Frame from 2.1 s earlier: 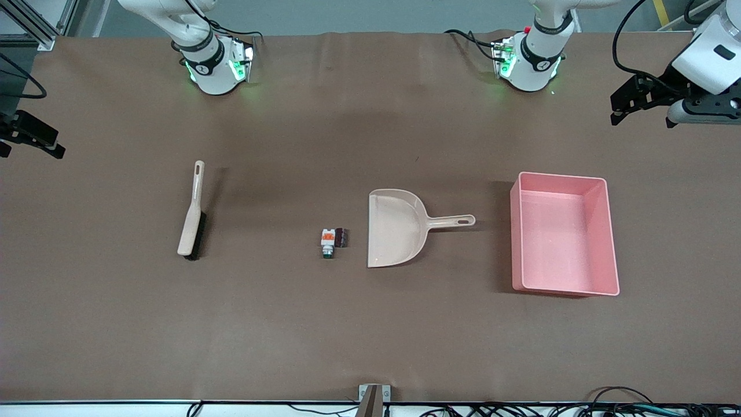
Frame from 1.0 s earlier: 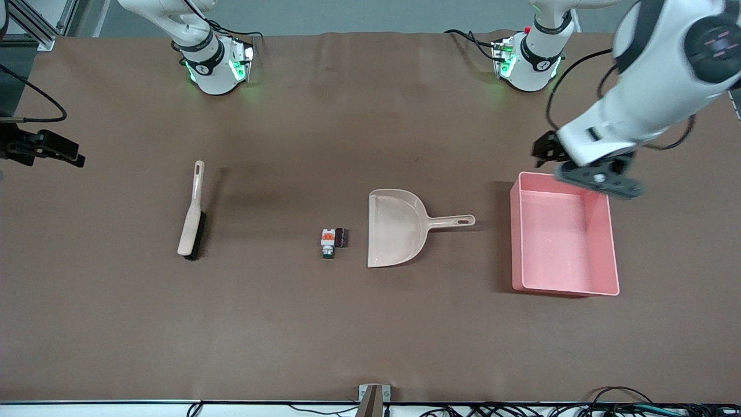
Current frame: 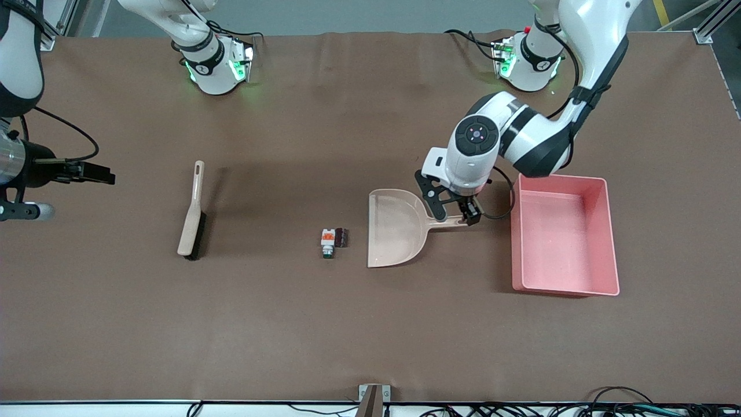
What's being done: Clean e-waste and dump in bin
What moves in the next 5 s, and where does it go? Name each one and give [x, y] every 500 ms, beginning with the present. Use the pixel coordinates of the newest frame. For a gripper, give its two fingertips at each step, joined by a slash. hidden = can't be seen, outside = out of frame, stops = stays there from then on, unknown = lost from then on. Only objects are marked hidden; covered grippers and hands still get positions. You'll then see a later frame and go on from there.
beige hand brush: [193, 217] [193, 217] [193, 217] [193, 217] [193, 217] [193, 217] [194, 217] [207, 216] [231, 216] [262, 216] [293, 217]
robot's left gripper: [450, 191]/[465, 218] [444, 198]/[452, 224] [440, 208]/[444, 233] [434, 207]/[437, 232] [434, 209]/[436, 232] [435, 212]/[436, 230] [434, 218]/[436, 232] [436, 222]/[436, 232] [438, 223]/[439, 233] [435, 221]/[436, 231] [432, 224]/[433, 234]
robot's right gripper: [72, 179]/[113, 180] [107, 198]/[144, 199] [143, 201]/[175, 201] [163, 213]/[193, 214] [178, 213]/[207, 215] [181, 214]/[206, 215] [188, 215]/[201, 216] [187, 214]/[200, 215] [219, 214]/[233, 216] [262, 216]/[275, 217] [287, 216]/[300, 217]

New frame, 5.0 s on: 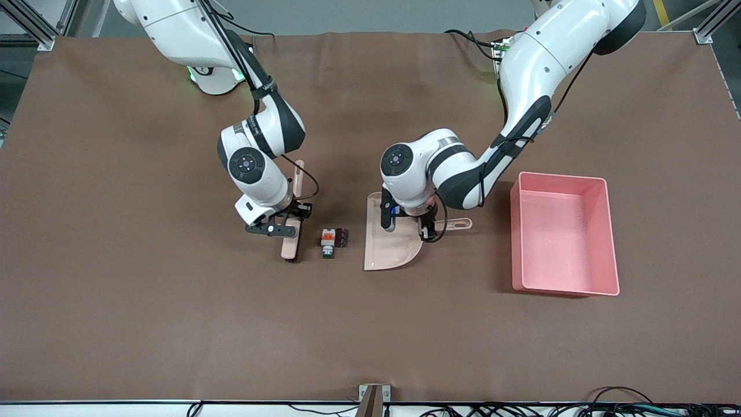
beige hand brush: [294, 217] [312, 217] [325, 219] [335, 218] [345, 217] [352, 217] [352, 217] [327, 216] [279, 221] [219, 229] [190, 219]
beige dustpan: [401, 231] [389, 232] [385, 232] [384, 232] [384, 232] [383, 232] [383, 232] [380, 236] [372, 242] [373, 249] [431, 267]
white and orange switch: [328, 242] [328, 242] [334, 244] [344, 244] [353, 244] [361, 243] [363, 243] [361, 247] [352, 253] [354, 260] [413, 279]
black capacitor: [340, 237] [340, 237] [346, 237] [364, 238] [383, 238] [396, 239] [397, 239] [394, 242] [386, 247] [388, 254] [446, 269]
robot's left gripper: [432, 224]/[432, 234] [420, 226]/[420, 236] [415, 226]/[416, 236] [415, 226]/[415, 236] [415, 226]/[415, 236] [415, 226]/[416, 236] [416, 226]/[416, 236] [416, 226]/[417, 237] [404, 236]/[405, 246] [401, 241]/[403, 251] [464, 252]/[469, 264]
robot's right gripper: [288, 216]/[301, 217] [307, 215]/[320, 216] [318, 219]/[331, 219] [327, 215]/[341, 214] [335, 213]/[348, 211] [347, 213]/[359, 210] [346, 214]/[359, 210] [327, 212]/[341, 209] [269, 220]/[284, 218] [207, 231]/[221, 231] [182, 215]/[196, 215]

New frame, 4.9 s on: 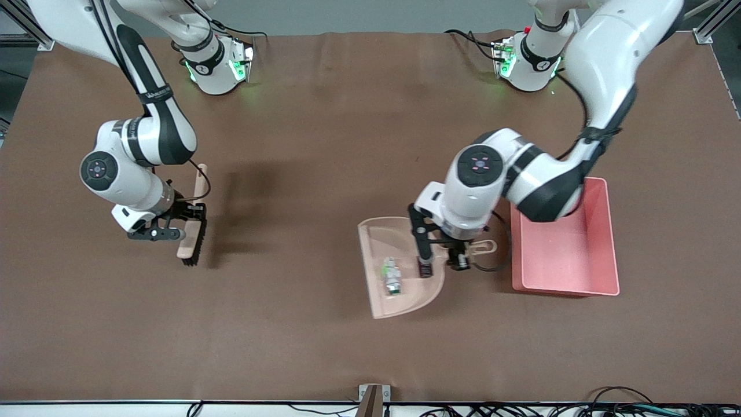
beige hand brush: [196, 221] [179, 214] stops
beige dustpan: [410, 264] [503, 271] [593, 263] [627, 251] [636, 248] [621, 249] [558, 257] [495, 264] [450, 250] [413, 237] [406, 233]
white and orange switch: [391, 276] [486, 282] [576, 273] [602, 261] [585, 260] [540, 271] stops
black capacitor: [425, 268] [518, 271] [606, 264] [628, 256] [598, 251] [557, 245] stops
robot's left gripper: [444, 251]/[448, 263] [541, 253]/[548, 267] [643, 250]/[649, 263] [668, 245]/[672, 257] [683, 241]/[686, 253] [677, 244]/[678, 257] [644, 257]/[647, 270] [534, 252]/[538, 265] [470, 238]/[472, 250] [446, 231]/[446, 242] [439, 229]/[438, 240]
robot's right gripper: [188, 219]/[202, 218] [170, 210]/[182, 210] [173, 209]/[185, 210] [156, 214]/[181, 215] [109, 217]/[143, 218] [61, 195]/[101, 197] [33, 180]/[77, 186] [24, 168]/[74, 172] [23, 158]/[73, 163] stops

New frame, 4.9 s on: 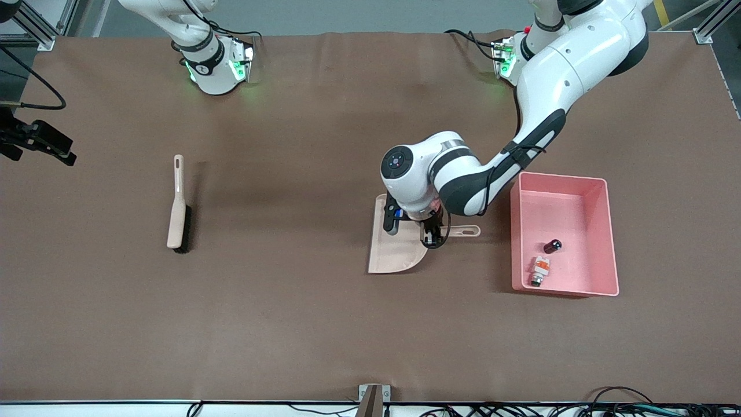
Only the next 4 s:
robot's left gripper: [440, 229]/[440, 240] [437, 225]/[438, 236] [437, 224]/[437, 235] [434, 218]/[437, 239] [438, 224]/[454, 253] [462, 221]/[490, 249] [533, 212]/[577, 231] [601, 174]/[651, 182] [621, 140]/[670, 144]

